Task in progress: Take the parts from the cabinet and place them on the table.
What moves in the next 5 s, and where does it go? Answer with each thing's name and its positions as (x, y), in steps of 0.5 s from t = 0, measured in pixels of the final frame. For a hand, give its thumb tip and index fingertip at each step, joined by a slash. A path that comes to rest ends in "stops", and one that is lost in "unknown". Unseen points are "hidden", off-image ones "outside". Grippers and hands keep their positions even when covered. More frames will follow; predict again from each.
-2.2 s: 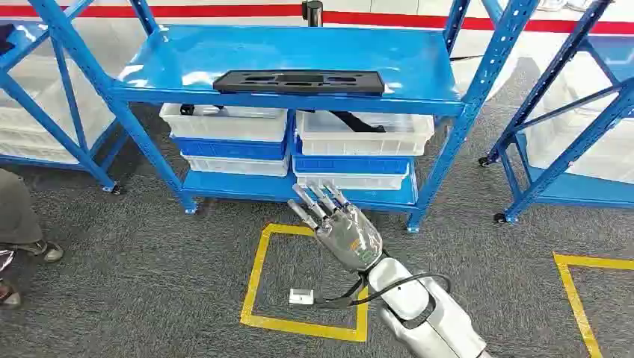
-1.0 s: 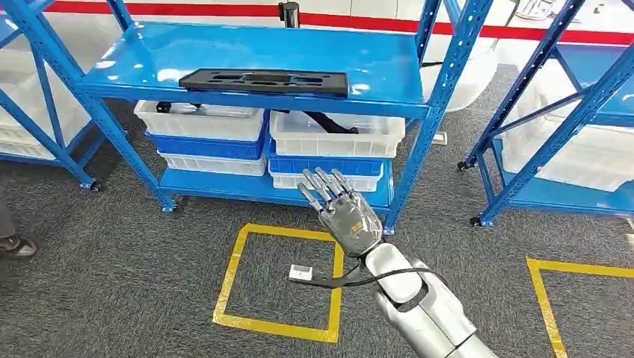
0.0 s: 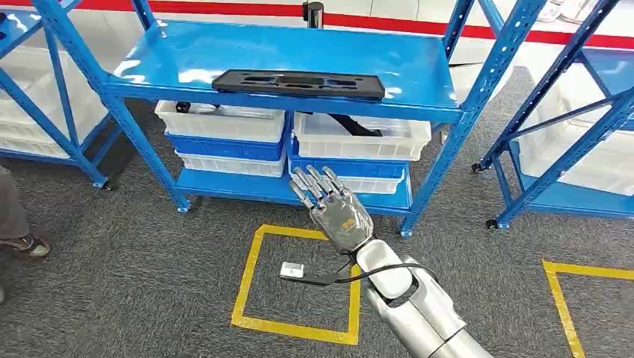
black plastic license plate bracket: (298, 84) (307, 86) (314, 87) (314, 87) (315, 87) (317, 88) (314, 92) (314, 100) (322, 107) (334, 111) (333, 114)
right robot hand: (316, 216)/(291, 183) (312, 216)/(287, 184) (309, 216)/(283, 184) (306, 214)/(280, 181) (295, 209)/(268, 176) (305, 205)/(279, 172) (311, 202)/(287, 169) (311, 200)/(288, 168) (315, 197)/(293, 165) (327, 182)/(309, 153) (355, 174)/(340, 148)

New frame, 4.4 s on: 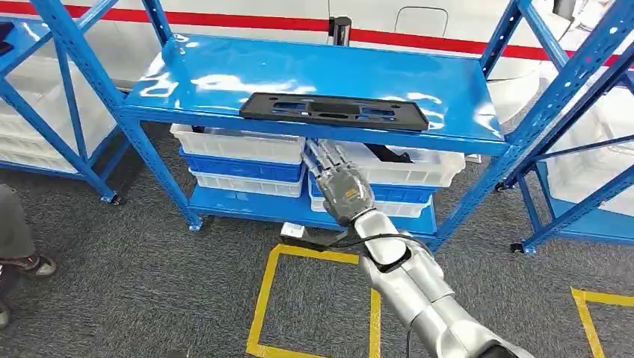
black plastic license plate bracket: (334, 111) (333, 114) (332, 117) (332, 117) (332, 117) (336, 122) (317, 134) (312, 150) (315, 166) (307, 160) (308, 148)
right robot hand: (321, 184)/(302, 154) (349, 176)/(334, 149) (377, 168)/(366, 143) (379, 153)/(368, 128) (377, 151)/(366, 126) (373, 153)/(360, 127) (374, 155)/(362, 128) (376, 160)/(364, 130) (378, 166)/(368, 136) (380, 167)/(376, 151) (382, 168)/(377, 151)

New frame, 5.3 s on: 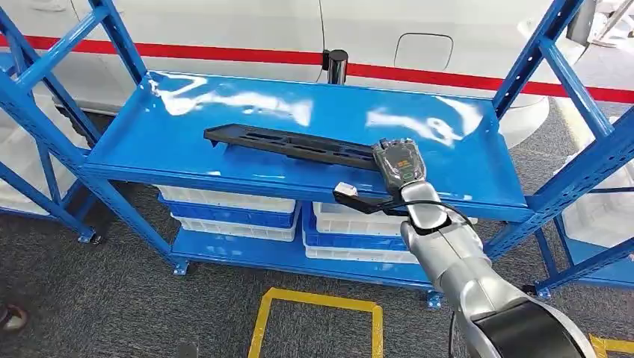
black plastic license plate bracket: (308, 148) (308, 148) (300, 150) (308, 123) (316, 102) (317, 100) (319, 98) (323, 99) (315, 107) (281, 109) (234, 105)
right robot hand: (381, 167)/(376, 150) (382, 167)/(377, 150) (382, 168)/(375, 151) (402, 154)/(394, 136) (416, 144)/(409, 125) (419, 141)/(412, 122) (421, 137)/(415, 119) (423, 141)/(417, 121) (416, 147)/(410, 128) (393, 146)/(385, 127) (364, 139)/(354, 119)

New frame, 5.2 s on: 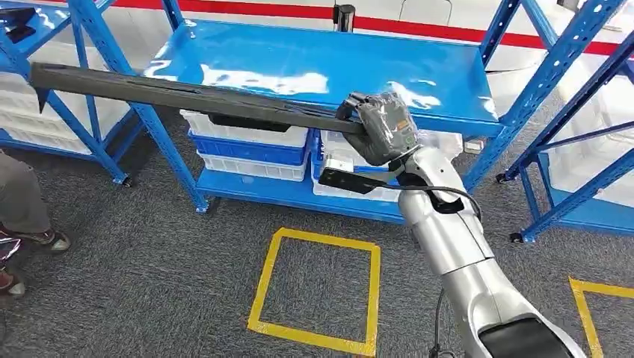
black plastic license plate bracket: (215, 103) (220, 106) (266, 113) (302, 118) (303, 116) (306, 115) (308, 119) (311, 131) (310, 137) (309, 136) (309, 133)
right robot hand: (353, 136)/(342, 116) (357, 140)/(346, 120) (388, 151)/(377, 130) (412, 159)/(402, 138) (413, 157)/(403, 135) (413, 157)/(403, 135) (415, 162)/(405, 140) (415, 173)/(405, 150) stops

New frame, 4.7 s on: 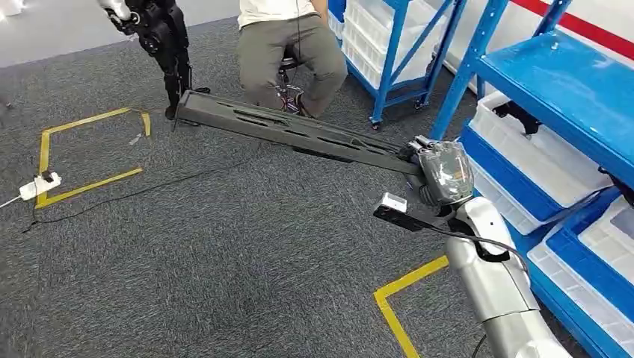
black plastic license plate bracket: (307, 135) (310, 131) (307, 132) (307, 139) (302, 136) (302, 139) (311, 138) (320, 137) (332, 136) (344, 135) (344, 137)
right robot hand: (413, 177)/(403, 153) (416, 175)/(406, 151) (413, 173)/(403, 149) (413, 180)/(403, 156) (408, 173)/(398, 150) (409, 178)/(399, 154) (417, 176)/(406, 153) (425, 174)/(414, 152) (435, 176)/(424, 153) (445, 178)/(435, 155) (445, 178)/(436, 155)

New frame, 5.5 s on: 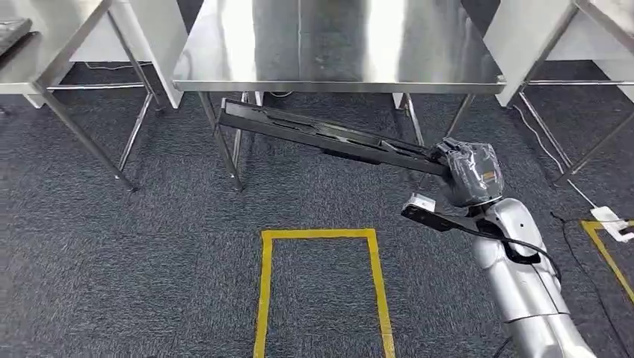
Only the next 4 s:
black plastic license plate bracket: (341, 139) (331, 124) (326, 121) (321, 117) (323, 118) (336, 121) (352, 119) (369, 117) (374, 109)
right robot hand: (443, 178)/(434, 155) (434, 163)/(424, 139) (431, 158)/(420, 135) (429, 153)/(418, 129) (431, 154)/(419, 130) (436, 154)/(426, 132) (442, 151)/(433, 131) (448, 147)/(441, 131) (456, 140)/(449, 124)

